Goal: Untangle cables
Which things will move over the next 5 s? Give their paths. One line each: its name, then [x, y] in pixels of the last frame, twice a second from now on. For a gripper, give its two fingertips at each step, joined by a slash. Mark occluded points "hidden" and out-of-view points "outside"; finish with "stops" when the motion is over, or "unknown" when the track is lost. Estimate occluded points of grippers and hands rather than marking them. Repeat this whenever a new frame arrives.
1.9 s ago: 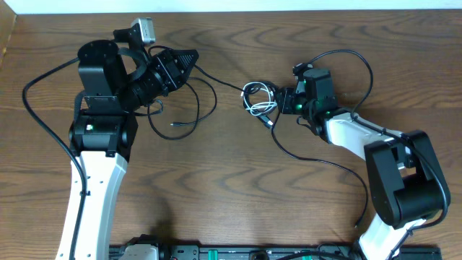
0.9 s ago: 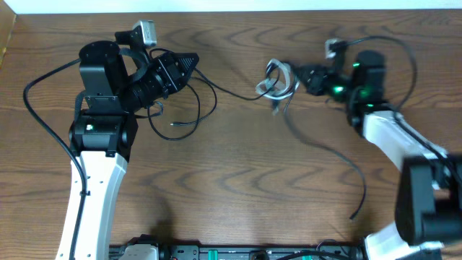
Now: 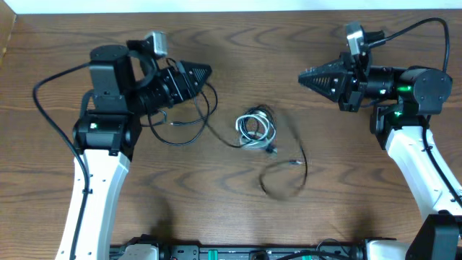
white cable: [256, 131] [257, 126] [257, 126] [257, 126] [257, 126] [258, 126] [261, 128] [263, 130] [266, 131] [264, 121] [264, 120]
long black cable: [211, 120] [221, 104] stops
short black cable: [274, 149] [279, 150] [279, 150] [279, 150] [279, 150] [279, 150] [281, 151] stops
robot's left gripper: [196, 76]/[212, 71] [192, 88]/[205, 86] [199, 95]/[214, 93] [225, 121]/[238, 117] [233, 128]/[245, 124] [241, 127]/[251, 125] [242, 132]/[251, 130] [245, 132]/[254, 130] [249, 132]/[250, 132] [257, 110]/[258, 110] [259, 112]/[259, 112]
robot's right gripper: [300, 82]/[300, 82] [295, 86]/[295, 86] [289, 100]/[292, 101] [275, 127]/[286, 122] [279, 127]/[290, 122] [281, 126]/[288, 123] [281, 124]/[289, 120] [281, 123]/[289, 119] [281, 125]/[290, 121] [277, 121]/[289, 115] [265, 104]/[277, 101]

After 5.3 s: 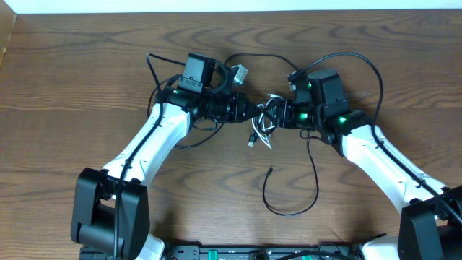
white cable: [263, 121] [267, 119] [271, 125] [270, 123] [266, 121] [256, 124] [237, 131] [250, 123] [258, 126] [262, 134] [259, 131]
long black cable: [224, 103] [224, 103] [225, 104] [225, 104] [225, 103] [225, 105] [227, 113] stops
short black cable: [284, 152] [285, 151] [286, 155] [285, 154] [285, 153] [284, 152] [281, 156] [278, 155] [277, 160] [280, 168] [284, 171]
robot's left gripper: [259, 112]/[259, 112] [265, 112]/[266, 111] [269, 112]/[270, 112] [267, 110]/[268, 110] [267, 110]/[268, 110] [263, 116]/[264, 116] [205, 130]/[207, 130] [218, 116]/[219, 116] [257, 113]/[257, 113] [267, 119]/[267, 119] [263, 116]/[263, 116]
robot's right gripper: [264, 111]/[274, 112] [268, 102]/[275, 106] [270, 101]/[276, 105] [273, 103]/[283, 111] [270, 101]/[272, 106] [280, 101]/[280, 101] [323, 88]/[323, 88] [317, 91]/[324, 100] [275, 102]/[289, 108] [267, 106]/[274, 115] [274, 102]/[279, 115]

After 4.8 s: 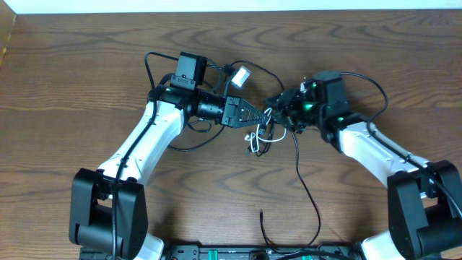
white cable: [262, 134] [256, 126] [261, 117] [266, 108] [269, 108] [269, 114] [269, 120] [270, 114] [272, 107] [269, 108] [266, 108]
short black cable: [284, 172] [284, 170] [287, 163] [289, 155] [291, 156] [292, 161] [294, 167] stops
robot's left gripper: [266, 119]/[266, 119] [257, 113]/[258, 113] [265, 105]/[265, 105] [265, 104]/[266, 104] [226, 127]/[227, 127] [191, 126]/[192, 126] [251, 116]/[252, 117] [269, 92]/[269, 93] stops
robot's right gripper: [265, 101]/[271, 113] [275, 107]/[281, 120] [264, 107]/[270, 120] [273, 92]/[273, 92] [296, 92]/[296, 92] [352, 93]/[352, 93] [300, 104]/[315, 107] [283, 115]/[298, 114] [283, 110]/[295, 108] [281, 117]/[289, 117] [284, 112]/[294, 116]

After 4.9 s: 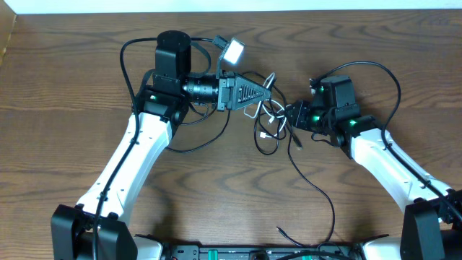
white cable: [266, 108] [266, 108] [266, 110] [266, 114] [270, 115] [273, 114] [284, 110] [302, 100] [345, 86] [394, 71] [427, 100]
long black cable: [231, 113] [231, 113] [230, 113] [229, 114] [232, 117] [232, 116] [238, 120] [247, 125] [256, 124] [264, 122] [266, 121]
short black cable: [295, 165] [295, 165] [295, 161] [297, 162] [303, 169] [303, 169] [308, 170] [316, 172] [323, 170] [329, 167] [330, 167]
robot's left gripper: [269, 93]/[269, 94] [269, 93]/[269, 94] [269, 94]/[269, 94] [269, 95]/[269, 95] [269, 95]/[269, 95] [269, 95]/[269, 95] [269, 95]/[269, 96] [252, 118]/[261, 121] [242, 116]/[254, 120] stops
robot's right gripper: [285, 112]/[295, 115] [283, 112]/[290, 118] [275, 99]/[275, 99] [274, 120]/[278, 123] [280, 119]/[280, 119] [285, 120]/[286, 121] [287, 109]/[287, 109] [325, 87]/[325, 87] [385, 46]/[385, 46] [457, 40]/[457, 40] outside

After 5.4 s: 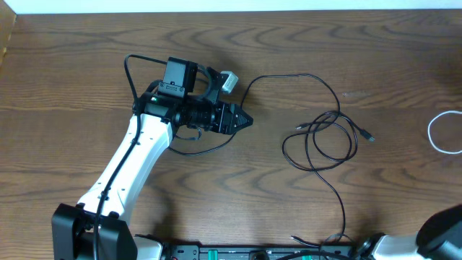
white cable: [449, 132] [440, 137] [434, 139] stops
long black cable: [266, 121] [266, 121] [266, 121] [266, 121] [266, 121] [266, 121] [266, 121] [264, 118] [253, 98] [263, 92] [310, 105]
short black cable: [330, 167] [330, 167] [330, 167] [330, 167] [330, 167] [330, 167] [330, 167] [329, 165] [317, 139] [307, 118] [310, 120]
robot's left gripper: [240, 118]/[252, 121] [240, 120]/[252, 123] [240, 120]/[252, 123] [238, 119]/[250, 123] [222, 125]/[236, 127] [200, 124]/[216, 126] stops
robot's right gripper: outside outside outside [362, 101]/[381, 106] [312, 126]/[332, 125] [288, 132]/[310, 136] [278, 142]/[296, 148] [282, 134]/[282, 134] [320, 28]/[320, 28] outside outside

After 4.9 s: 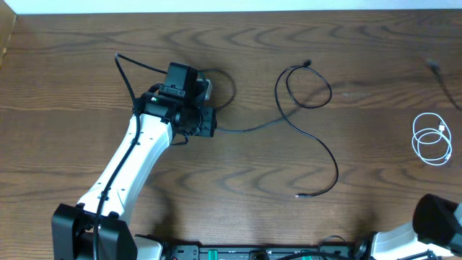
white cable: [432, 139] [429, 138] [414, 124] [395, 111] [377, 97] [377, 97] [377, 97] [377, 97] [377, 97] [377, 97] [377, 103]
long black cable: [307, 103] [324, 113] [325, 100] [307, 92] [289, 84] [287, 84] stops
robot's right gripper: outside outside [417, 23]/[417, 23] outside outside outside [290, 27]/[311, 23] [362, 61]/[387, 65] [383, 93]/[405, 103] [382, 104]/[398, 115] [388, 117]/[388, 117]

